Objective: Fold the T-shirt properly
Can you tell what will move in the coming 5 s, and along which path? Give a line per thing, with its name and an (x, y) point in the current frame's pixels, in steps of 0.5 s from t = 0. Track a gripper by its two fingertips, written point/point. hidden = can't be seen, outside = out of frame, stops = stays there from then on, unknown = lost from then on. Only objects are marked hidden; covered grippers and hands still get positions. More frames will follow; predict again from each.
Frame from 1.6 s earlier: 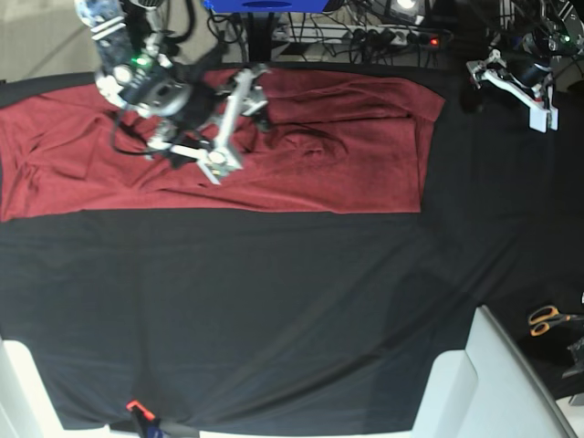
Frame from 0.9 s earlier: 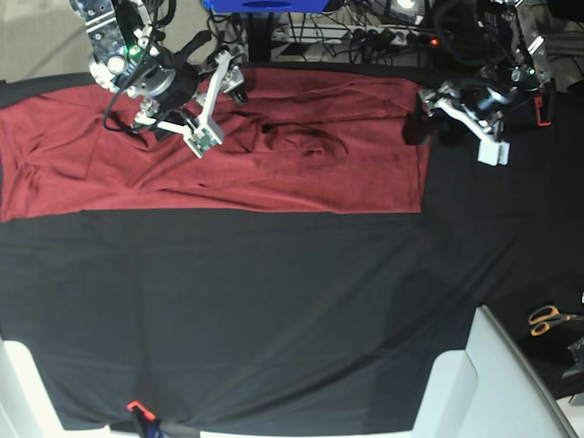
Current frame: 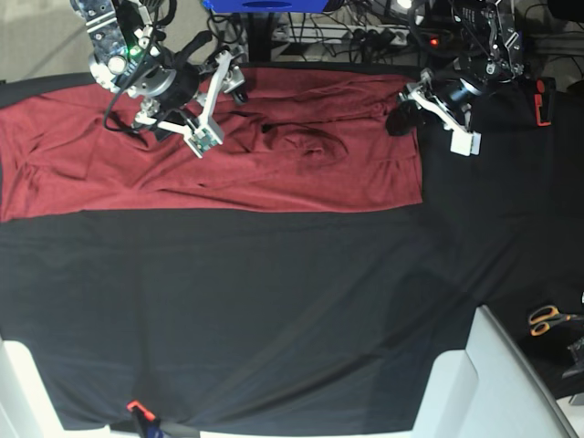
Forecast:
red T-shirt: (218, 145) (221, 146) (225, 147) (228, 148) (216, 148) (207, 148) (204, 149) stops
robot's left gripper: (399, 127)/(394, 127) (424, 133)/(422, 134) (473, 132)/(470, 131) (364, 131)/(361, 129) (281, 158)/(278, 156) (252, 178)/(249, 177) (234, 182)/(231, 181) (222, 184)/(219, 183) (214, 207)/(181, 190) (433, 196)/(433, 196) (527, 104)/(527, 104)
robot's right gripper: (245, 106)/(208, 129) (246, 106)/(208, 129) (246, 105)/(208, 129) (243, 109)/(206, 131) (198, 134)/(158, 149) (199, 134)/(159, 149) (199, 135)/(159, 150) (198, 136)/(159, 150) (199, 136)/(159, 150) (236, 145)/(196, 174) (317, 144)/(289, 181)

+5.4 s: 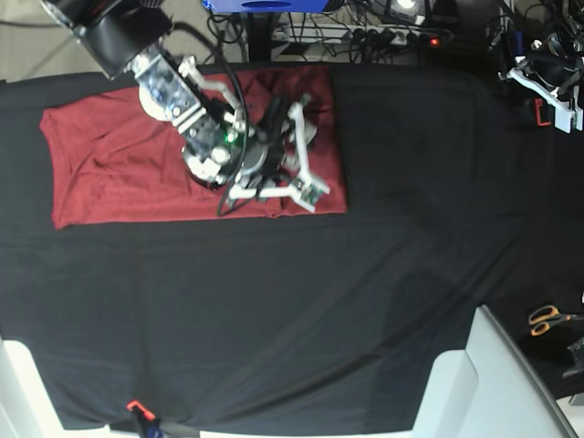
robot's left gripper: (517, 103)/(516, 103) (507, 96)/(506, 96) (507, 97)/(507, 97) (511, 103)/(510, 103) stops
robot's right gripper: (312, 149)/(291, 173) (299, 158)/(297, 161) (294, 155)/(293, 157) (229, 157)/(227, 158) (200, 154)/(198, 155) (185, 147)/(183, 148) (171, 164)/(150, 170) (244, 158)/(244, 159) (305, 150)/(304, 151) (275, 169)/(275, 169) (241, 186)/(241, 186)

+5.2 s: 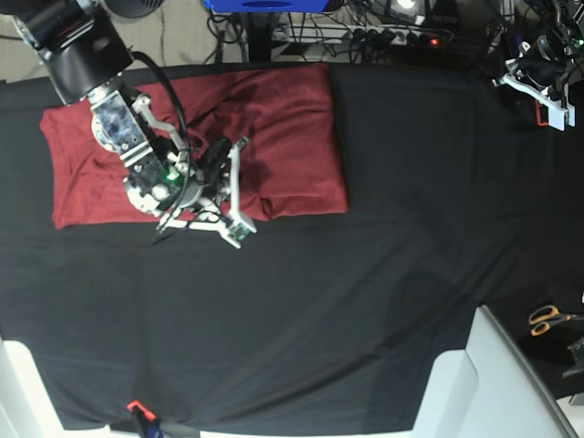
robot's right gripper: (233, 196)/(232, 196) (203, 215)/(203, 215) (255, 189)/(222, 219) (234, 199)/(227, 205) (208, 201)/(203, 206) (210, 212)/(176, 232) (189, 155)/(189, 155) (189, 125)/(188, 125) (127, 188)/(125, 189) (21, 183)/outside (53, 172)/(28, 150)

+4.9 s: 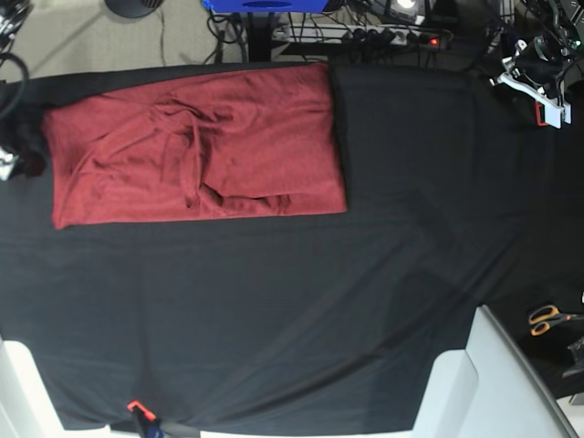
red T-shirt: (201, 149) (201, 149) (204, 148) (207, 148) (222, 146) (242, 145) (259, 143) (269, 143) stops
robot's right gripper: (39, 174)/(16, 150) (77, 166)/(54, 148) (108, 157)/(81, 147) (118, 149)/(98, 143) (111, 140)/(109, 139) (152, 145)/(149, 146) (239, 140)/(237, 142) (272, 148)/(270, 150) (296, 146)/(294, 148) (291, 142)/(289, 144) (313, 115)/(285, 141)

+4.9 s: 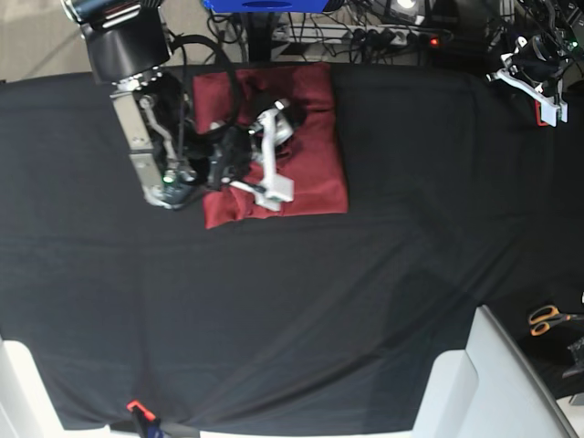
robot's right gripper: (303, 121)/(280, 140) (324, 86)/(301, 123) (330, 127)/(311, 163) (174, 175)/(174, 175) (198, 147)/(198, 147) (221, 141)/(220, 141) (217, 153)/(216, 153) (224, 145)/(223, 145) (239, 149)/(238, 149) (268, 178)/(267, 178) (235, 167)/(234, 167)

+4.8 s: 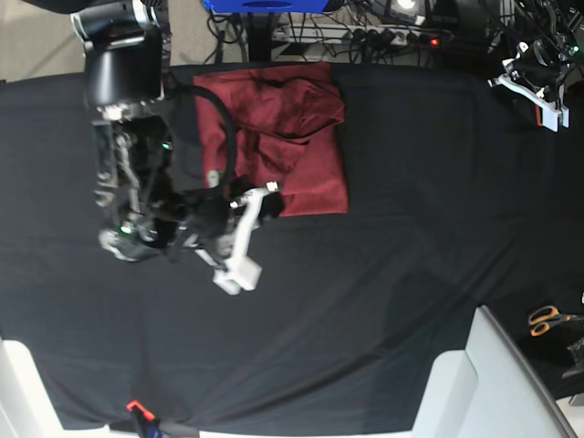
robot's right gripper: (278, 208)/(277, 208) (230, 159)/(230, 159) (230, 155)/(229, 155) (217, 160)/(216, 160) (230, 149)/(229, 149) (257, 168)/(256, 168) (277, 194)/(276, 194) (251, 209)/(250, 208) (229, 170)/(229, 170) (216, 163)/(215, 162) (235, 161)/(234, 161)

